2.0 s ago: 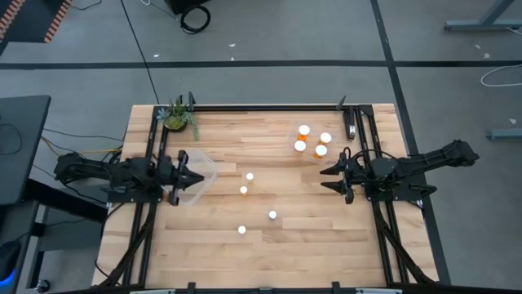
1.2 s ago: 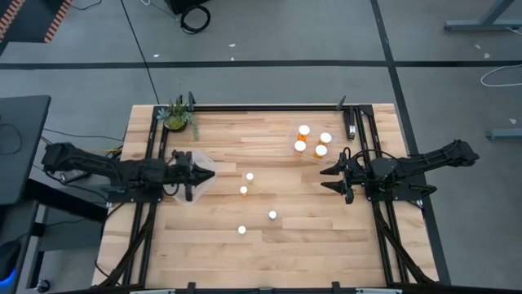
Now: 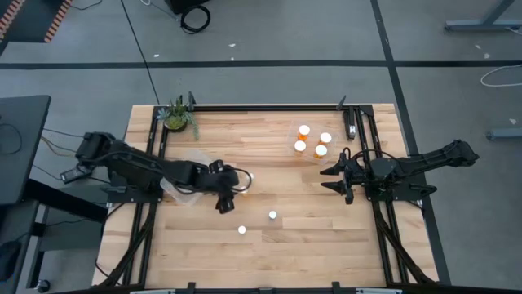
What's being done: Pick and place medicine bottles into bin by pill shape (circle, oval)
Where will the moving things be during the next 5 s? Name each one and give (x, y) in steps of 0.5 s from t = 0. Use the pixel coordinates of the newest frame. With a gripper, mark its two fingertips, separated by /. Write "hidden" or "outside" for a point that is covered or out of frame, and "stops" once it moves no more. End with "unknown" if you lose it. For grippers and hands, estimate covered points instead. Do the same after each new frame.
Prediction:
robot's left gripper: (235, 183)/(237, 193) (240, 184)/(242, 196) (243, 185)/(245, 197) (243, 189)/(245, 195) (237, 187)/(238, 193) (217, 181)/(218, 188) (202, 168)/(204, 175) (197, 162)/(199, 168) (195, 161)/(198, 166) (195, 160)/(200, 166) (190, 161)/(198, 169)

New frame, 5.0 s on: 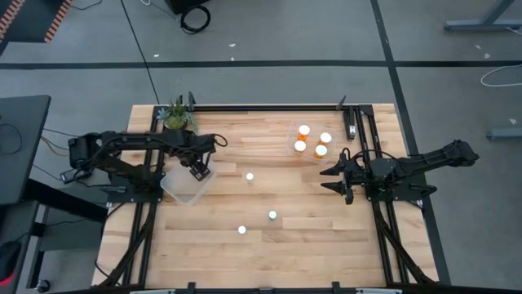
robot's left gripper: (190, 161)/(198, 169) (222, 156)/(229, 164) (243, 173)/(248, 185) (254, 168)/(257, 182) (253, 171)/(256, 184) (251, 173)/(253, 182) (248, 173)/(249, 179) (239, 176)/(240, 183) (227, 177)/(228, 183) (217, 170)/(218, 177) (215, 167)/(216, 174)

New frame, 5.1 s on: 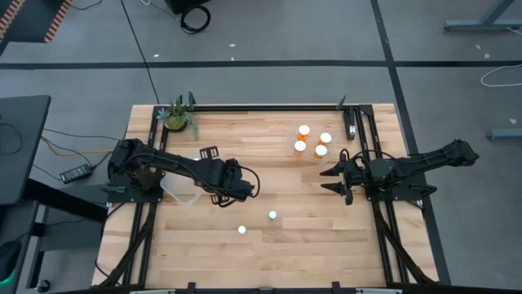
robot's left gripper: (215, 167)/(216, 174) (198, 165)/(201, 172) (200, 169)/(203, 174) (202, 168)/(206, 174) (200, 167)/(205, 174) (217, 174)/(222, 183) (231, 205)/(234, 218) (238, 219)/(239, 234) (242, 223)/(242, 236) (242, 226)/(242, 234) (236, 223)/(236, 230)

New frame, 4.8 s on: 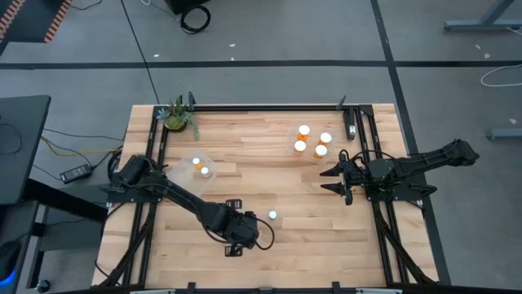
small orange bottle with white cap: (197, 163) (197, 163) (197, 163) (197, 163) (197, 163) (197, 163) (197, 163) (197, 163) (198, 164) (201, 168) (206, 172)
small orange bottle with white cap: (205, 172) (205, 172) (205, 172) (205, 172) (205, 172) (205, 172) (205, 172) (205, 172) (205, 173) (208, 178) (211, 182)
robot's left gripper: (240, 225)/(240, 233) (223, 215)/(223, 222) (208, 195)/(209, 203) (190, 184)/(193, 191) (179, 184)/(183, 189) (177, 185)/(182, 190) (177, 185)/(182, 190) (175, 183)/(181, 190) (177, 187)/(181, 194) stops

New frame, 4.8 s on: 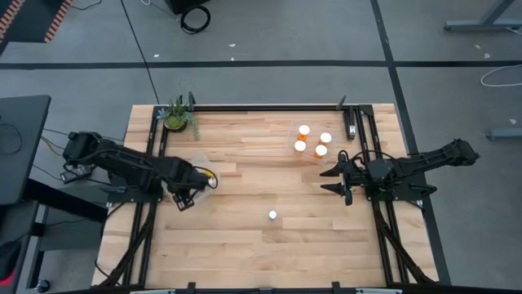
small orange bottle with white cap: hidden hidden hidden (171, 194) (172, 196) (180, 199) (184, 200) (185, 203) hidden hidden hidden
robot's left gripper: (177, 189)/(180, 196) (176, 189)/(177, 197) (184, 185)/(186, 193) (171, 188)/(178, 193) (168, 195)/(176, 197) (180, 196)/(187, 197) (183, 196)/(190, 198) (184, 197)/(189, 198) (197, 189)/(202, 193) (202, 177)/(205, 181) (212, 180)/(215, 185)

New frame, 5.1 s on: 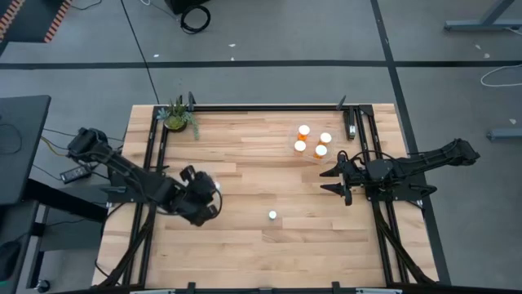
small orange bottle with white cap: hidden (223, 202) (240, 198) (248, 197) (250, 192) (251, 188) stops
robot's left gripper: (214, 185)/(217, 190) (224, 199)/(225, 206) (243, 191)/(244, 198) (249, 193)/(249, 201) (250, 190)/(251, 198) (253, 185)/(254, 193) stops
robot's right gripper: (320, 185)/(319, 175) (321, 177)/(320, 168) (312, 172)/(312, 163) (281, 183)/(282, 171) (266, 198)/(264, 184) (259, 195)/(257, 181) (252, 192)/(252, 178) stops

